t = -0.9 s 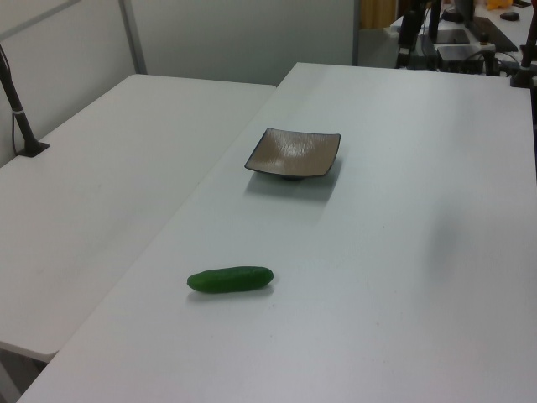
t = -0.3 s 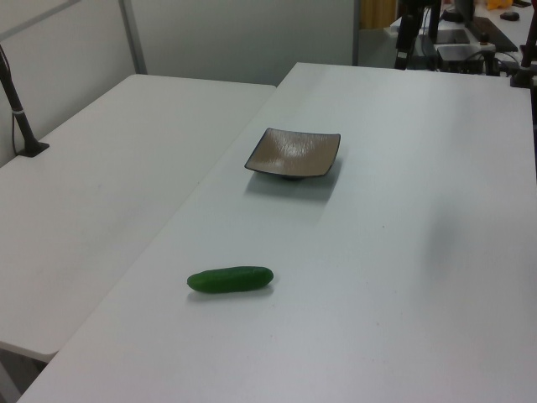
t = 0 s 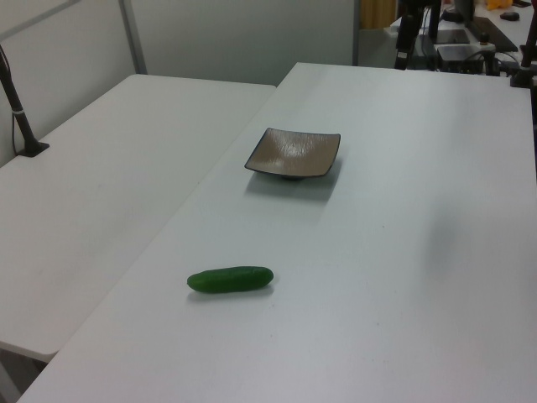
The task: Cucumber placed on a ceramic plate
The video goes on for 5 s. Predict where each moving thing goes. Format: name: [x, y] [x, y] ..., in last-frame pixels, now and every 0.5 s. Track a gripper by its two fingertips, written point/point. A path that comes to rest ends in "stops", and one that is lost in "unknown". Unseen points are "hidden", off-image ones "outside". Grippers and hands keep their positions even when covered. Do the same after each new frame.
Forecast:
green cucumber: [230, 280] [230, 280] [230, 280] [230, 280] [230, 280] [230, 280] [230, 280] [230, 280] [230, 280] [230, 277] [226, 264]
gripper: [407, 55]/[400, 70] [407, 58]/[401, 73] [399, 77]/[394, 93] [358, 95]/[351, 110] [310, 128]/[299, 145] [275, 169]/[263, 188] [256, 221]/[245, 246] [253, 247]/[243, 274] [256, 259]/[246, 288] [253, 271]/[248, 287] [252, 267]/[247, 281]

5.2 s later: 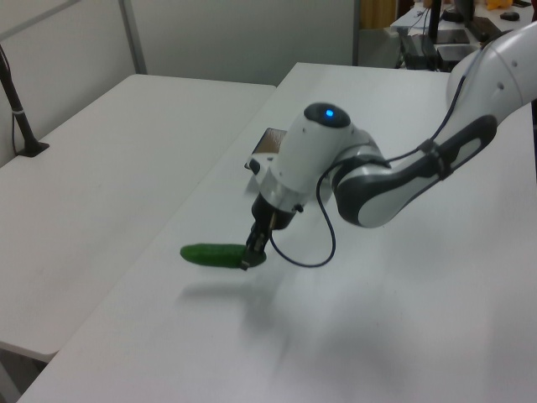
green cucumber: [223, 256] [235, 178] [275, 136] [309, 120] [310, 95] [297, 107] [289, 136] [289, 153] stops
gripper: [246, 253]/[242, 266] [261, 178]/[253, 187] [301, 139]/[294, 147] [333, 119]/[329, 128] [333, 93]/[329, 101] [314, 110]/[308, 117] [307, 137]/[302, 145] [307, 148]/[300, 157] [311, 133]/[299, 149] [354, 79]/[343, 94] [420, 45]/[412, 60]

